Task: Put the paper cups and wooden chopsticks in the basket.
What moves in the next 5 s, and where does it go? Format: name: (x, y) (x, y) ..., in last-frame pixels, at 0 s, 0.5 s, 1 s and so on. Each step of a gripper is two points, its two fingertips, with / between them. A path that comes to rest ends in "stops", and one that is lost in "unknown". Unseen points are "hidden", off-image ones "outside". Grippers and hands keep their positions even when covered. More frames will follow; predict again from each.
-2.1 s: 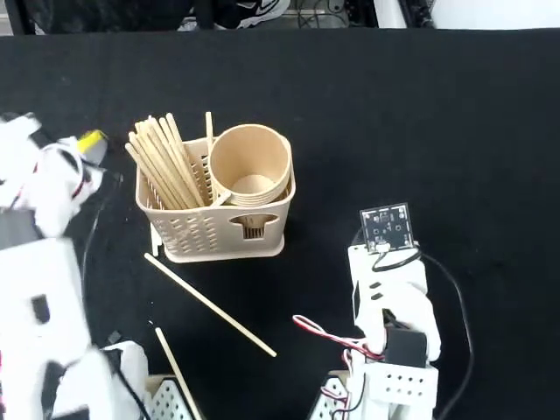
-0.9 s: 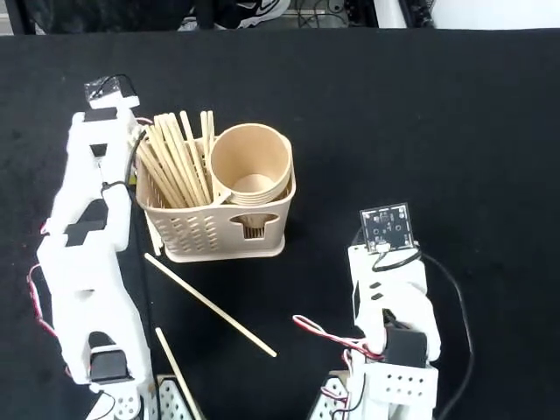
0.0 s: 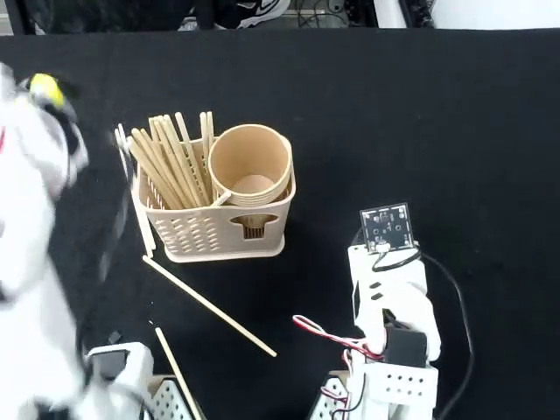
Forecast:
wooden chopstick: (137, 186) (137, 186) (137, 186) (137, 186) (135, 186) (109, 174) (43, 149) (22, 151) (21, 152) (21, 152) (15, 158)
wooden chopstick: (134, 192) (134, 192) (134, 192) (134, 192) (133, 192) (108, 181) (41, 156) hidden hidden hidden hidden
left gripper: (32, 81)/(40, 75) (96, 119)/(117, 114) (76, 135)/(104, 123) (90, 182)/(121, 145) (105, 180)/(126, 160) (96, 164)/(106, 158) (28, 133)/(36, 129) (5, 121)/(19, 115) (1, 142)/(21, 128) (4, 164)/(29, 142) (11, 169)/(25, 156)

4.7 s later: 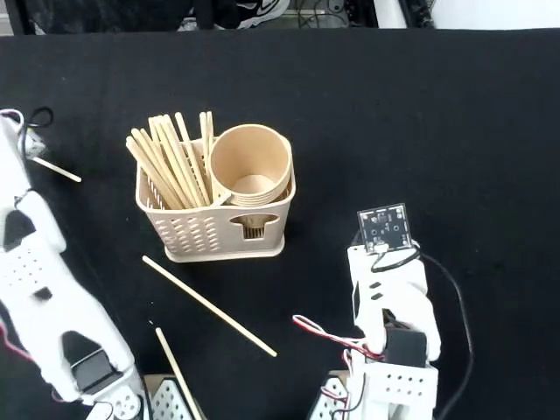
wooden chopstick: (21, 152) (10, 162) (9, 140) (7, 118) (55, 99) (143, 130) (188, 173) (196, 203) (200, 214) stops
left gripper: (7, 171)/(33, 147) (13, 168)/(20, 163) (10, 147)/(18, 141) (8, 125)/(15, 119) (60, 110)/(73, 105) (130, 144)/(160, 141) outside outside outside outside outside

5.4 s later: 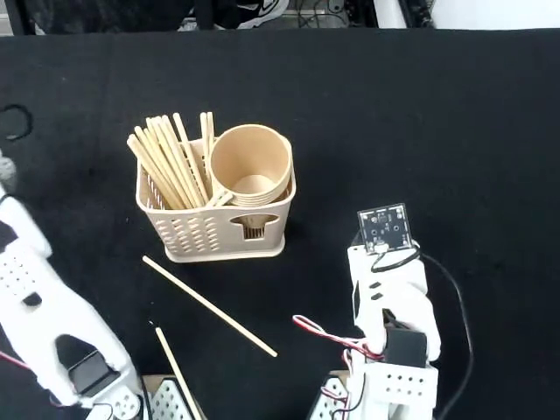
wooden chopstick: (200, 214) (200, 214) (200, 214) (200, 214) (200, 214) (200, 214) (201, 210) (212, 205) stops
wooden chopstick: hidden (39, 108) (79, 95) (144, 132) (192, 174) (187, 177) (185, 172) (197, 167) (198, 166) (195, 167) (194, 168)
wooden chopstick: (210, 306) (210, 306) (210, 306) (210, 306) (210, 306) (210, 306) (210, 306) (194, 321) (174, 315) (117, 244) (65, 153)
beige plastic basket: (216, 199) (216, 199) (216, 199) (216, 199) (216, 199) (216, 199) (217, 195) (230, 191) stops
stack of paper cups: (250, 171) (250, 171) (250, 171) (250, 171) (250, 171) (250, 171) (252, 168) (266, 165) stops
left gripper: (0, 187)/(0, 181) (46, 139)/(56, 134) (98, 130)/(110, 126) (132, 145)/(160, 139) (136, 187)/(175, 170) (112, 246)/(144, 209) (125, 277)/(154, 240) (143, 264)/(156, 251) (131, 253)/(140, 247) (66, 183)/(76, 176) (10, 95)/(12, 89)

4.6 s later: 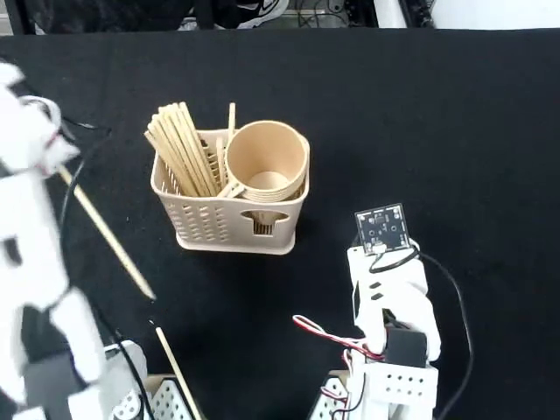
wooden chopstick: (103, 228) (56, 134) (130, 111) (173, 147) (186, 168) stops
left gripper: (51, 165)/(60, 159) (0, 77)/(0, 72) (74, 48)/(87, 45) (98, 115)/(145, 104) (49, 163)/(84, 151) (13, 170)/(35, 160) (0, 159)/(14, 151) (0, 157)/(13, 150) (0, 156)/(12, 148) (0, 149)/(5, 140) outside
right gripper: (358, 234)/(367, 233) (358, 234)/(367, 233) (358, 234)/(367, 233) (350, 240)/(359, 238) (313, 279)/(321, 273) (251, 336)/(260, 319) (175, 351)/(187, 325) (166, 365)/(181, 340) (163, 368)/(180, 350) (164, 366)/(175, 357) (170, 364)/(178, 358)

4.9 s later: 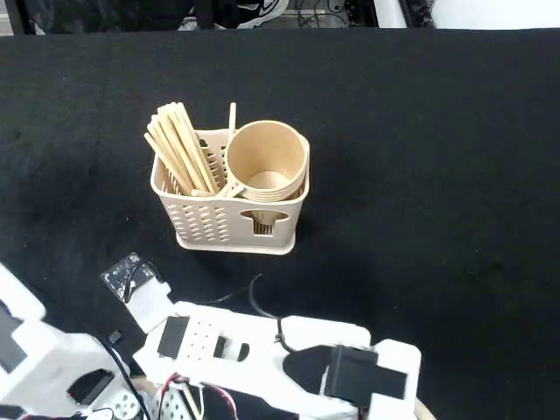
wooden chopstick: (189, 397) (195, 396) (200, 394) (189, 321) (193, 170) (208, 160) (209, 204) stops
left gripper: outside outside outside outside outside outside (18, 154)/(25, 145) (62, 177)/(76, 171) (94, 213)/(103, 208) (99, 253)/(109, 250) (105, 270)/(114, 268)
right gripper: (169, 365)/(177, 359) (173, 362)/(181, 356) (177, 359)/(185, 352) (166, 293)/(176, 285) (188, 156)/(205, 145) (203, 113)/(233, 92) (237, 127)/(272, 97) (312, 146)/(322, 136) (368, 229)/(377, 227) (354, 270)/(364, 267) (354, 275)/(363, 273)

